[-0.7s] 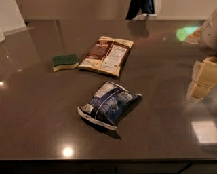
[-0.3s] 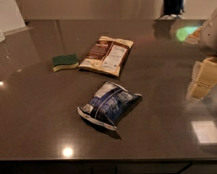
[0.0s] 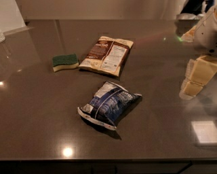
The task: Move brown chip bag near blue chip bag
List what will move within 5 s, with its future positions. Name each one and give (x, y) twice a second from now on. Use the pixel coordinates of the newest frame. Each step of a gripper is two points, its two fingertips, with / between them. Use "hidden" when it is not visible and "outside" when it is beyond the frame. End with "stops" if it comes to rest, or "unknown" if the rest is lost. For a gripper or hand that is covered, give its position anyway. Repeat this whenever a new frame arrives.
robot gripper: (184, 98)/(182, 39) (164, 86)/(170, 34) (147, 76)/(160, 31) (131, 66)/(151, 29) (116, 60)/(143, 36) (107, 63)/(139, 44) (103, 67)/(137, 50) (102, 70)/(136, 54) (102, 73)/(135, 57) (104, 73)/(128, 61) (112, 67)/(124, 61)

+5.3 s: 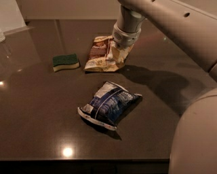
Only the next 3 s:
brown chip bag: (107, 54) (109, 56) (111, 57) (113, 57) (115, 58) (117, 65) (119, 72)
blue chip bag: (108, 105) (108, 105) (108, 106) (112, 108) (115, 110) stops
robot gripper: (118, 62)/(122, 59) (118, 58)/(122, 55) (117, 55)/(121, 52) (119, 54)/(123, 51) (120, 57)/(124, 53) (113, 62)/(128, 45) (105, 67)/(133, 36)

